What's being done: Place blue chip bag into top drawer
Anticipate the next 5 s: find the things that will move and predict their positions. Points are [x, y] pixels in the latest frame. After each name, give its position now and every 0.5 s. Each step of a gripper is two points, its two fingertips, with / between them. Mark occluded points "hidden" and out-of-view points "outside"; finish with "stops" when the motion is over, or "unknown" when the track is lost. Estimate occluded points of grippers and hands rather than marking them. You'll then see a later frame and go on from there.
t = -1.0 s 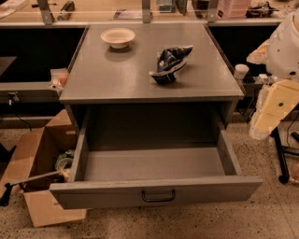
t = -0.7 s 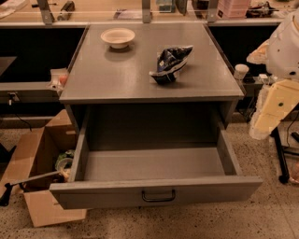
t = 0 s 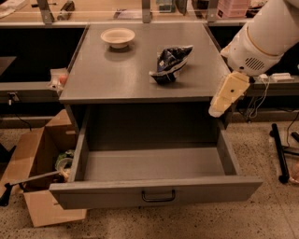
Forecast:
blue chip bag: [171, 64] [171, 64] [171, 64] [170, 64] [167, 64] [164, 61] [160, 54] [163, 65] [166, 76] [181, 108] [184, 125]
robot gripper: [214, 113]/[222, 53] [208, 106]/[217, 48] [190, 89]/[200, 39] [177, 77]/[185, 39] [172, 73]/[176, 51] [169, 66]/[169, 57] [168, 56]/[168, 49] [174, 66]/[174, 59] [179, 76]/[179, 68] [193, 108]/[192, 100] [195, 124]/[194, 116]

